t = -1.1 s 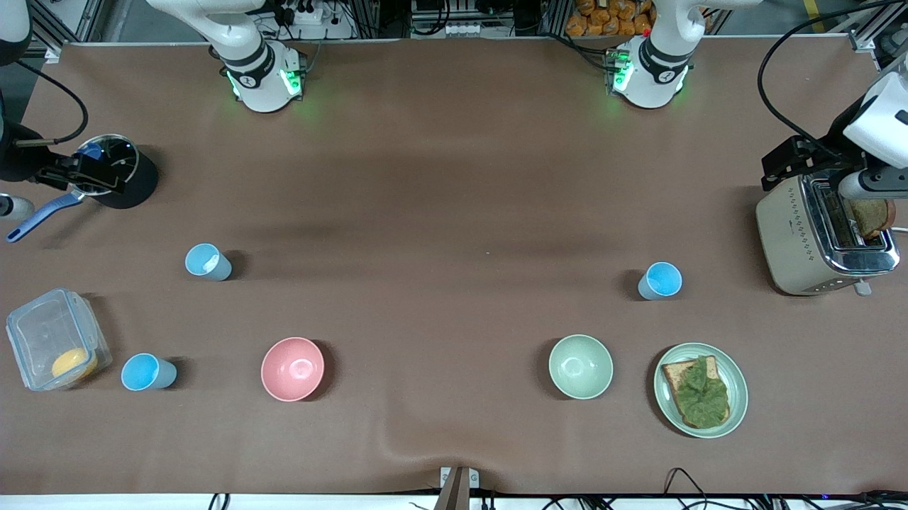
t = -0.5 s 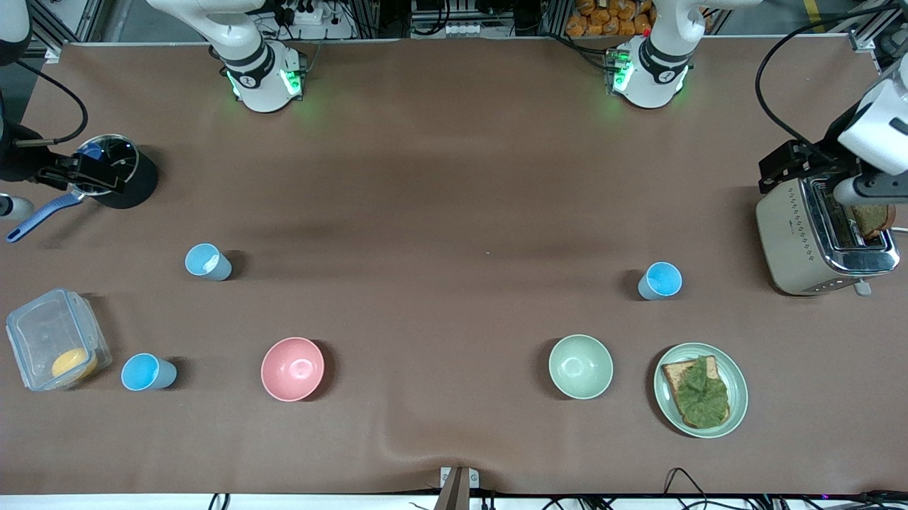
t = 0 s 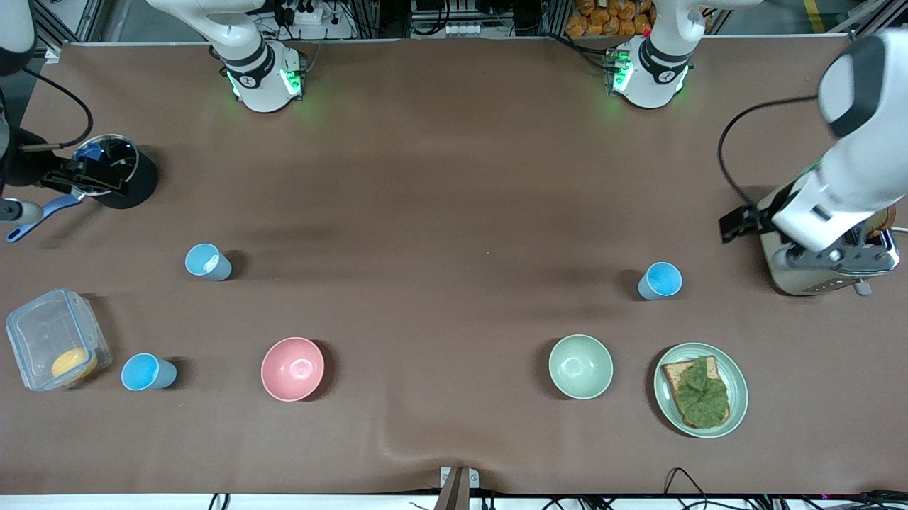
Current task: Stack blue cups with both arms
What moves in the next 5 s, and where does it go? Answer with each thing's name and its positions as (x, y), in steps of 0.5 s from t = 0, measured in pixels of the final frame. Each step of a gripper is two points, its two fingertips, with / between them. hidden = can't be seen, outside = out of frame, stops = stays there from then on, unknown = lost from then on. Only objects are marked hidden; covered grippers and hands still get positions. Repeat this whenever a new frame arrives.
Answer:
blue cup: (209, 262) (209, 262) (209, 263) (210, 264) (211, 265) (245, 259) (285, 252) (326, 245) (359, 244) (390, 245) (414, 245)
blue cup: (660, 281) (660, 281) (659, 281) (657, 281) (654, 281) (655, 279) (656, 276) (657, 274) (627, 263) (590, 250) (553, 237)
robot's left gripper: (725, 240)/(778, 240) (690, 266)/(735, 266) (674, 277)/(714, 275) (662, 281)/(699, 279) (659, 282)/(677, 281) (661, 292)/(662, 292) (663, 291)/(664, 291) (670, 278)/(671, 278) (649, 257)/(651, 257) (593, 240)/(594, 240) (573, 238)/(575, 237)
robot's right gripper: (74, 189)/(126, 190) (109, 217)/(155, 215) (172, 250)/(212, 251) (196, 250)/(234, 251) (206, 251)/(238, 252) (221, 252)/(225, 252) (251, 251)/(252, 251) (333, 244)/(334, 244) (403, 235)/(404, 235) (420, 241)/(421, 241) (409, 244)/(428, 250)

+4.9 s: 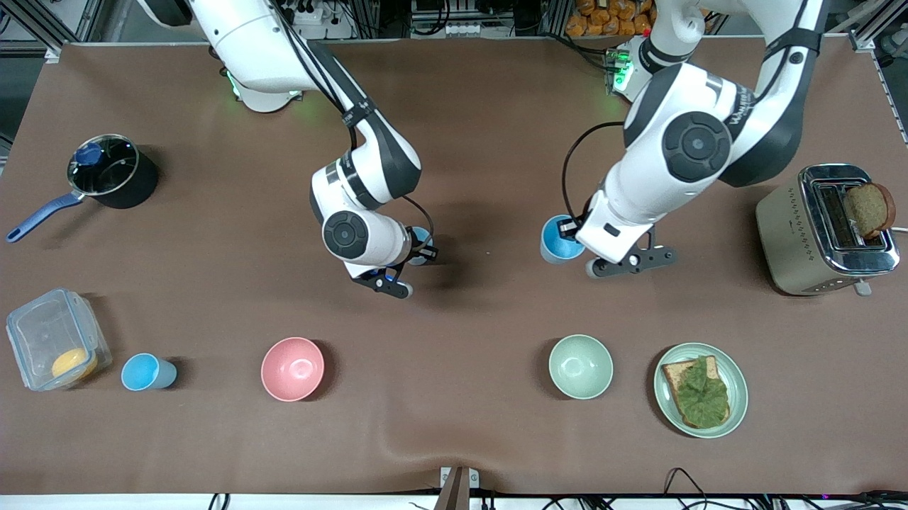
blue cup: (562, 239) (523, 230) (459, 224) (413, 228) (407, 234) stops
robot's left gripper: (578, 238)/(580, 238) (545, 226)/(546, 226) (469, 218)/(470, 218) (422, 218)/(423, 217) (421, 227)/(422, 227) (416, 236)/(435, 230) (474, 246)/(518, 229) (619, 212)/(675, 202) (711, 186)/(774, 181) (758, 181)/(822, 177) (755, 170)/(817, 167)
robot's right gripper: (415, 245)/(427, 249) (340, 242)/(379, 257) (225, 244)/(271, 250) (133, 232)/(183, 237) (60, 195)/(113, 201) (68, 198)/(122, 203) stops

